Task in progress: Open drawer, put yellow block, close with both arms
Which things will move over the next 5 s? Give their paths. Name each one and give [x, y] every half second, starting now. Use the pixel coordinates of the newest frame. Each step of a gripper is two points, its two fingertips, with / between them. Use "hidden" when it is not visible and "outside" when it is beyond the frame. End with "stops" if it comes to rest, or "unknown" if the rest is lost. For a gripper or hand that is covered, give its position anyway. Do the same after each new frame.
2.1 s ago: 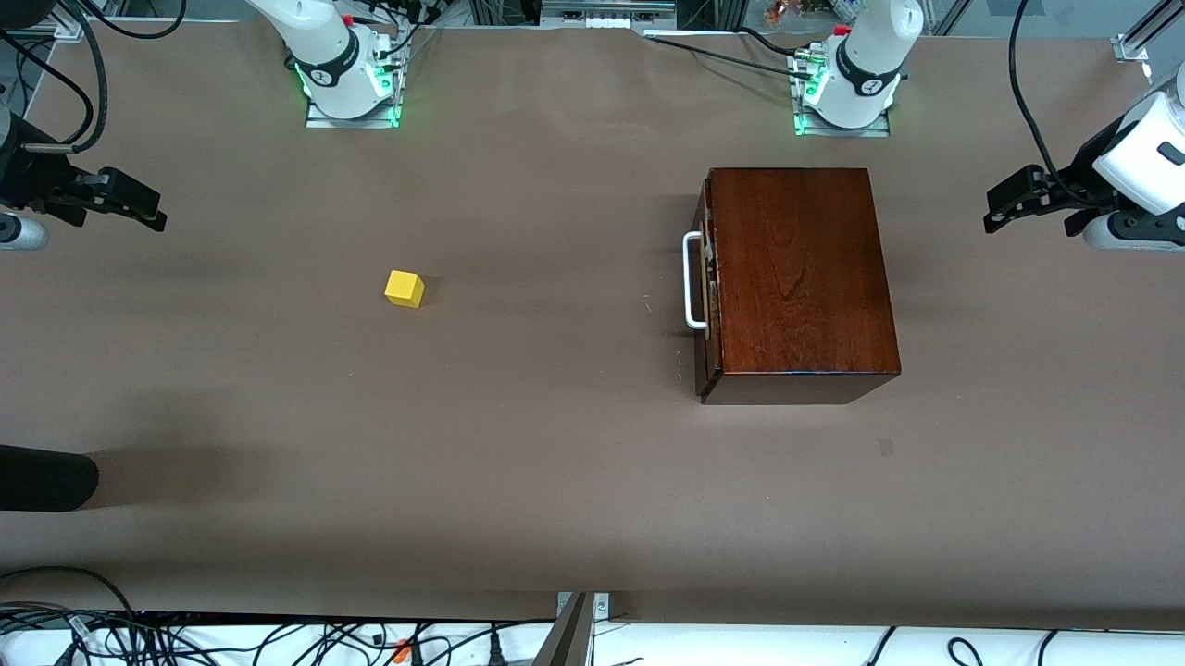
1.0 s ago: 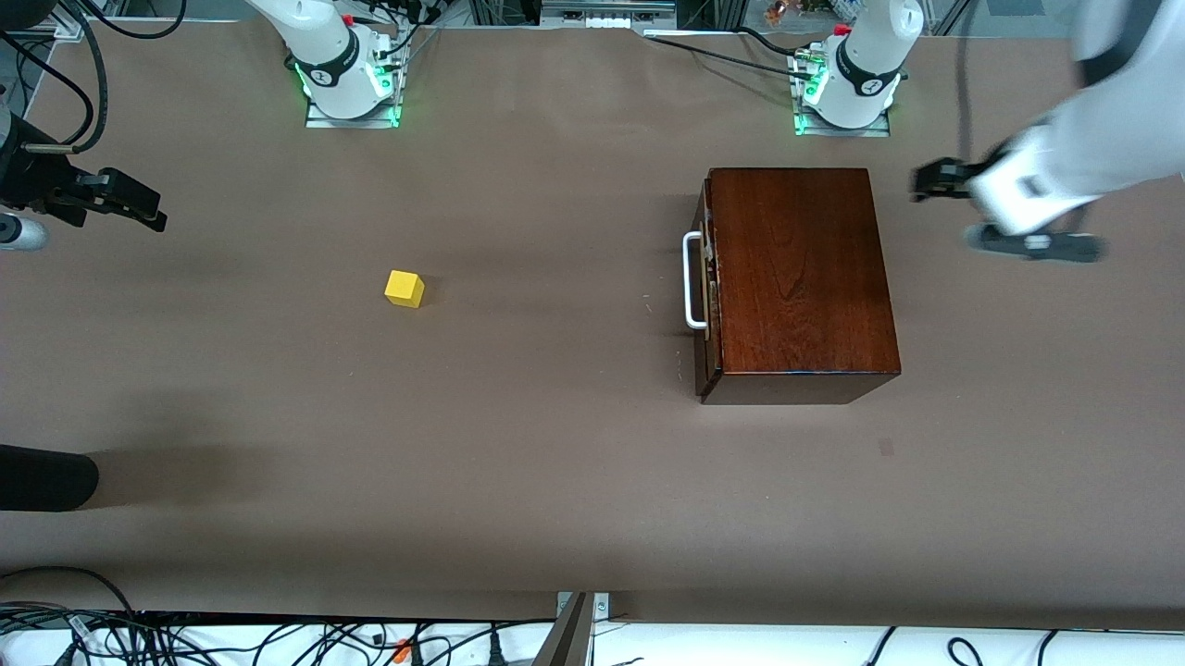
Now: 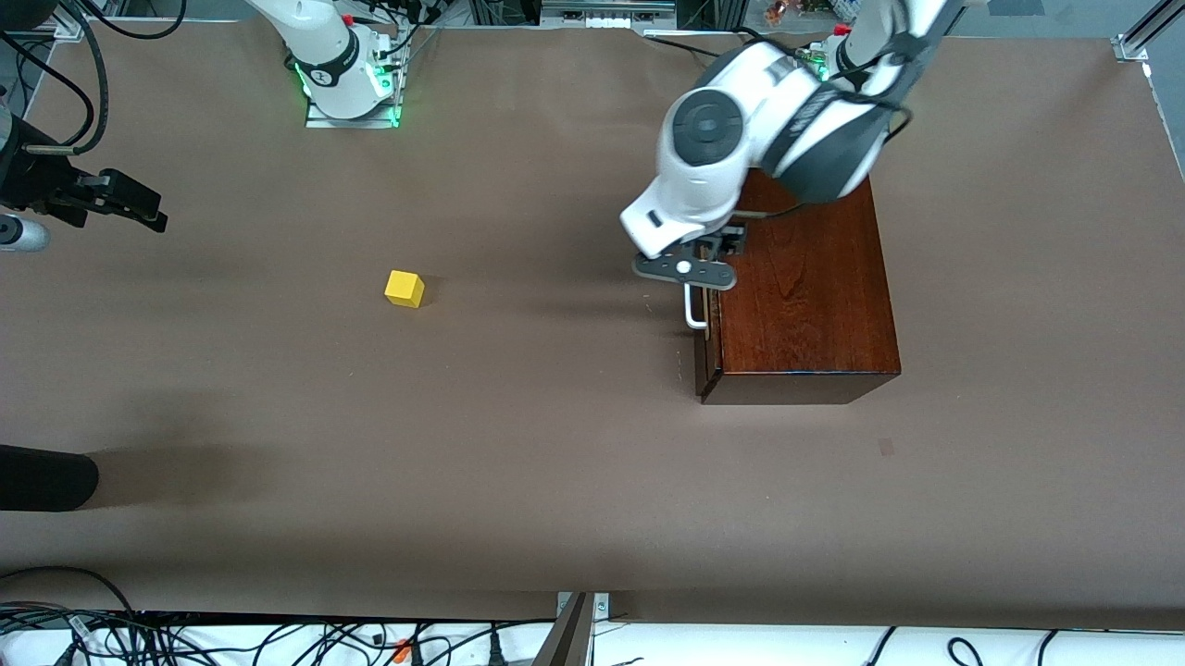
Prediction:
wooden drawer with white handle: [768, 283] [768, 283] [768, 283] [768, 283] [768, 283] [763, 283] [751, 283] [733, 283] [723, 283] [714, 283] [709, 283]
robot's left gripper: [659, 243]/[717, 252] [641, 257]/[695, 262] [638, 260]/[690, 263] [641, 269]/[692, 271] [639, 270]/[689, 272] [634, 272]/[685, 272] [616, 267]/[667, 269] [601, 266]/[652, 268] [576, 268]/[627, 270] [578, 267]/[629, 268] [591, 252]/[647, 253]

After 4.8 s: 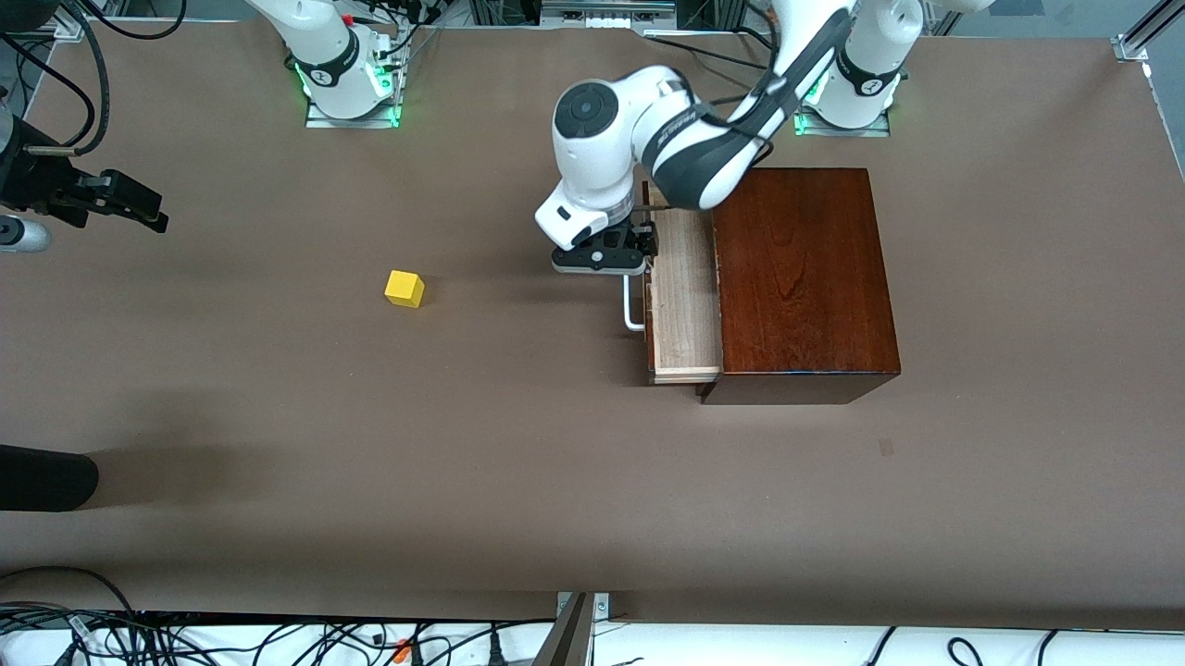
yellow block: [404, 289] [404, 289] [404, 289] [404, 289] [404, 289] [404, 289] [396, 280] [380, 263] [415, 239] [539, 205] [655, 230]
robot's left gripper: [584, 259]/[637, 261] [637, 245]/[699, 242] [785, 259]/[856, 260] [937, 247]/[1011, 257] [1014, 223]/[1097, 225] [987, 215]/[1065, 215] stops
robot's right gripper: [88, 221]/[161, 225] [122, 224]/[195, 226] [257, 219]/[328, 221] [299, 253]/[359, 257] [350, 283]/[398, 294] [384, 293]/[426, 305] [391, 287]/[428, 297] [386, 282]/[412, 289] [362, 221]/[395, 233] [528, 183]/[551, 209] [662, 215]/[671, 245]

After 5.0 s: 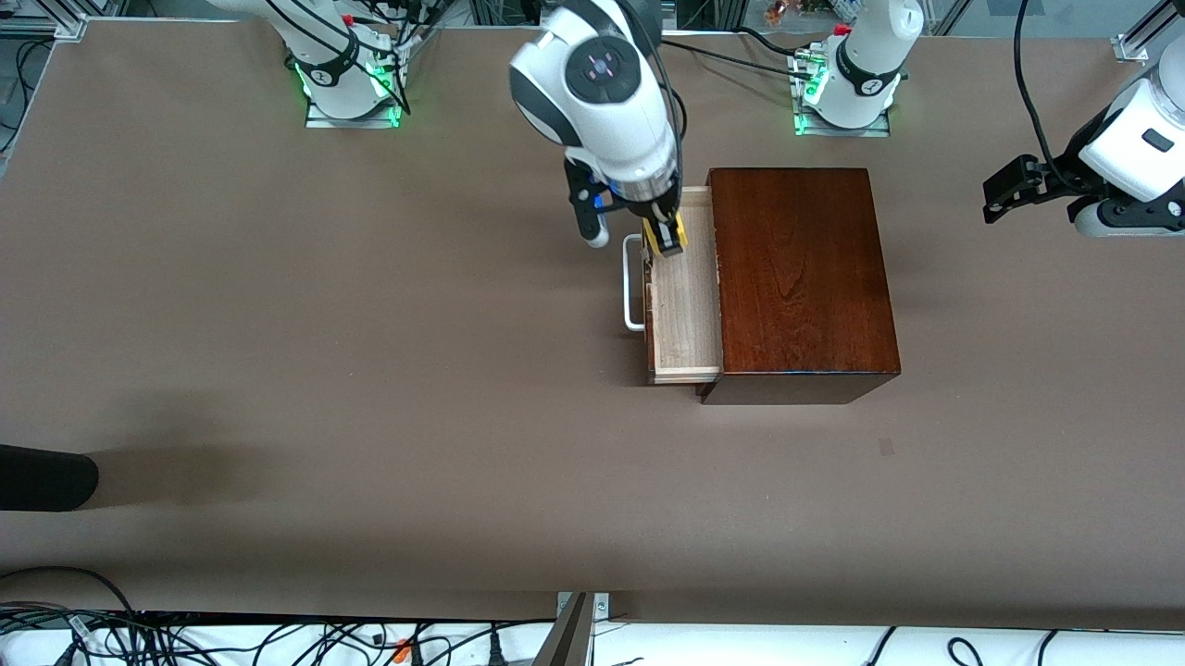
yellow block: [665, 233] [675, 266] [683, 275] [685, 278] [685, 278] [685, 278] [685, 278] [685, 278] [686, 278] [698, 279] hidden
wooden drawer with white handle: [709, 283] [709, 283] [709, 283] [709, 283] [709, 283] [709, 283] [709, 283] [709, 283] [710, 283] [727, 283] [760, 283]
robot's left gripper: [989, 215]/[1068, 214] [995, 206]/[1077, 205] [993, 206]/[1073, 205] [991, 205]/[1072, 205] [972, 192]/[1050, 196] [797, 199]/[858, 228] [636, 200]/[673, 250] [601, 235]/[607, 287] [616, 267]/[614, 314] [629, 269]/[625, 317] [676, 285]/[671, 335]
robot's right gripper: [664, 218]/[673, 248] [678, 251]/[683, 280] [683, 263]/[688, 290] [666, 249]/[671, 300] [548, 195]/[561, 262] [280, 187]/[336, 231] [130, 192]/[198, 203] [90, 214]/[165, 215] [82, 216]/[157, 221] [84, 218]/[159, 223] [91, 219]/[164, 224]

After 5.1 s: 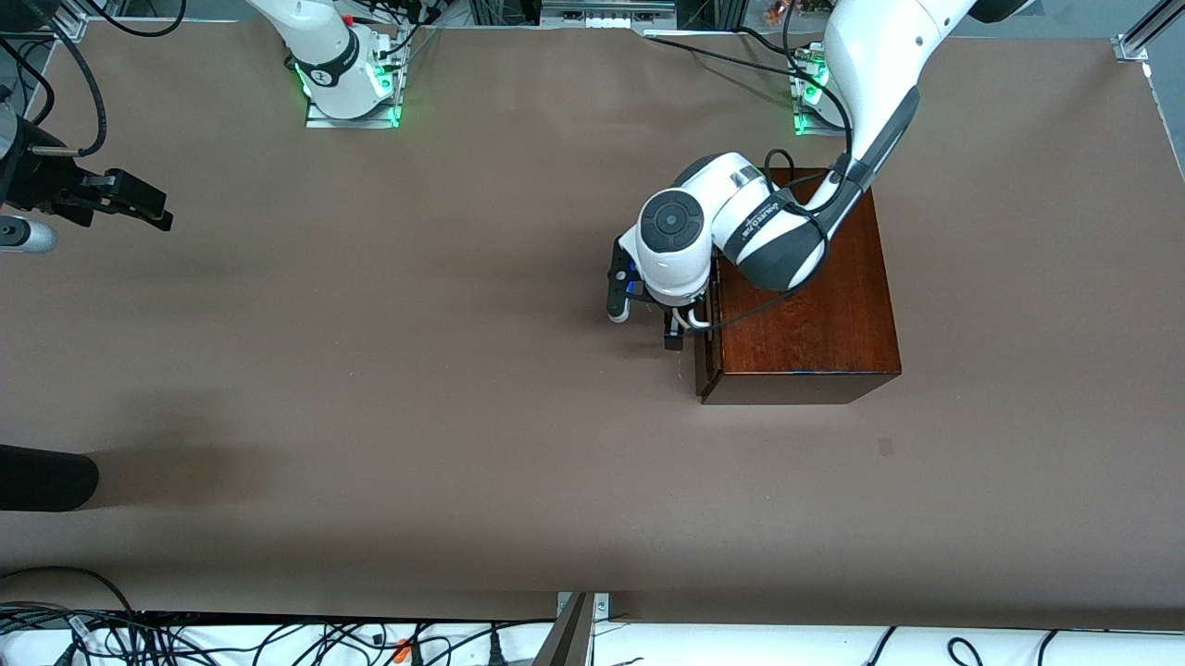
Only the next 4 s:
robot's left gripper: [681, 288]/[677, 338] [682, 287]/[677, 338] [664, 262]/[678, 316] [753, 229]/[798, 277] [886, 235]/[949, 271] [1018, 232]/[1101, 247] [1005, 225]/[1084, 231] stops

